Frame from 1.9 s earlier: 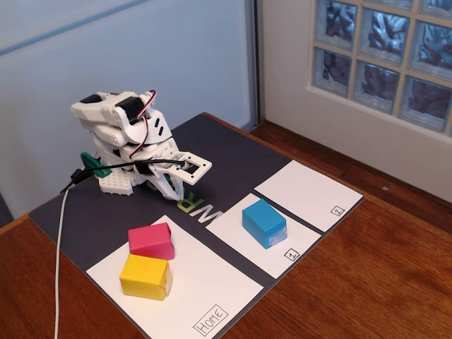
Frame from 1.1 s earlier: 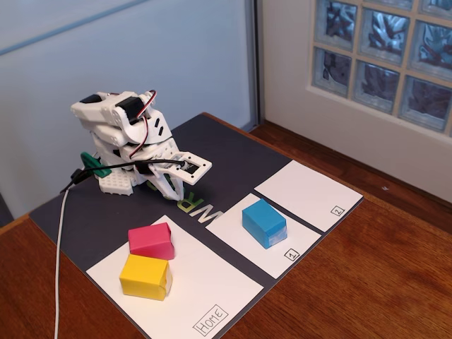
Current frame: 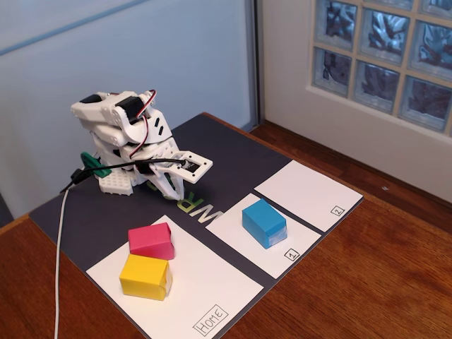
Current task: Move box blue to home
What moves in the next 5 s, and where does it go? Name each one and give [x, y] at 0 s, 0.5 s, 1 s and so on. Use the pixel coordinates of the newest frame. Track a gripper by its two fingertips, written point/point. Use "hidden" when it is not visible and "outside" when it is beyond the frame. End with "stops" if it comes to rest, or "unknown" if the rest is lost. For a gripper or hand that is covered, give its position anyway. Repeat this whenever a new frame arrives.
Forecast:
blue box: [264, 223] [264, 223] [264, 223] [264, 223] [264, 223] [264, 223] [264, 223] [264, 223] [265, 223] [271, 223] [273, 224]
gripper: [173, 199]/[173, 199] [172, 201]/[172, 201] [193, 189]/[193, 189] [215, 171]/[215, 171] [248, 171]/[248, 171] [261, 171]/[233, 194] [275, 180]/[240, 210] [281, 199]/[244, 225] [281, 216]/[244, 240] [284, 225]/[264, 238] [286, 226]/[267, 237]

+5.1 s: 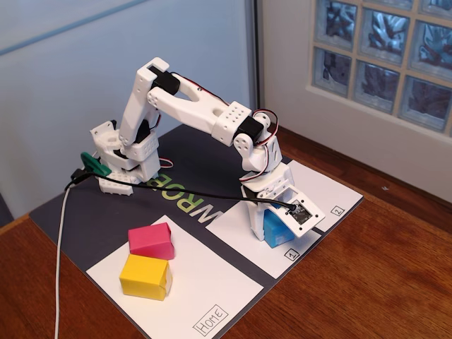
blue box: [273, 224] [275, 225] [247, 225] [213, 239] [199, 251] [205, 267] [208, 274] [202, 277] [197, 278] [193, 278] [191, 278]
gripper: [286, 226]/[268, 237] [286, 225]/[268, 238] [254, 232]/[235, 245] [221, 246]/[199, 259] [210, 256]/[186, 268] [222, 270]/[199, 281] [224, 278]/[202, 288] [217, 282]/[193, 292] [211, 284]/[188, 293] [209, 281]/[177, 296] [209, 278]/[176, 294]

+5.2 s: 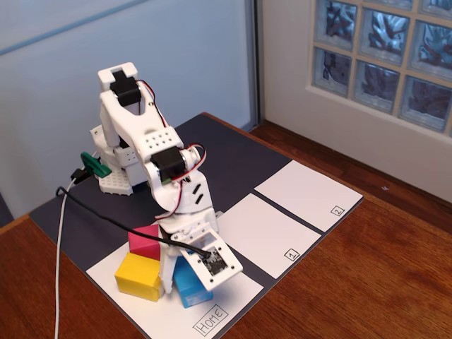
gripper: [208, 276]/[173, 292] [201, 260]/[164, 276] [204, 225]/[185, 235] [211, 189]/[211, 189] [198, 160]/[198, 160] [186, 172]/[186, 172] [178, 187]/[178, 187] [178, 196]/[178, 196] [175, 201]/[175, 201] stops

